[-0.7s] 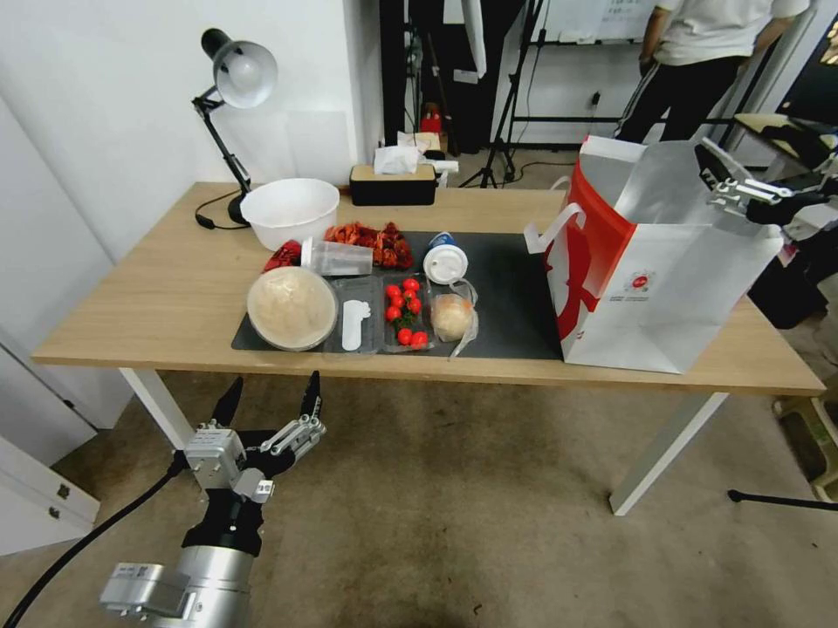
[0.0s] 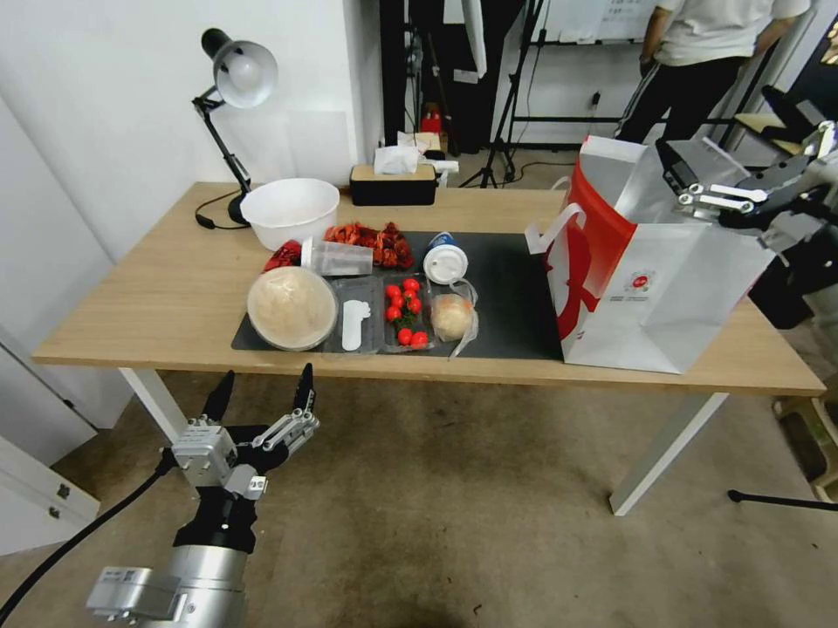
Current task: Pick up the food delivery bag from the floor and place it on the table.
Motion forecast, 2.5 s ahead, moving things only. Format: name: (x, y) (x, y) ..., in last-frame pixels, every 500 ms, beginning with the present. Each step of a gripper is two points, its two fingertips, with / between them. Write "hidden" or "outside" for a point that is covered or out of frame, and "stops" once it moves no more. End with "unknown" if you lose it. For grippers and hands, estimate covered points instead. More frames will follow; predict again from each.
robot's left gripper: (237, 372)/(311, 365) (230, 370)/(309, 365) (240, 382)/(318, 378) (255, 394)/(331, 389) (275, 407)/(347, 402) (273, 400)/(345, 394)
robot's right gripper: (768, 90)/(664, 142) (781, 172)/(671, 198) (750, 303)/(654, 301) (675, 355)/(592, 351) (624, 390)/(553, 385) (610, 403)/(539, 398)

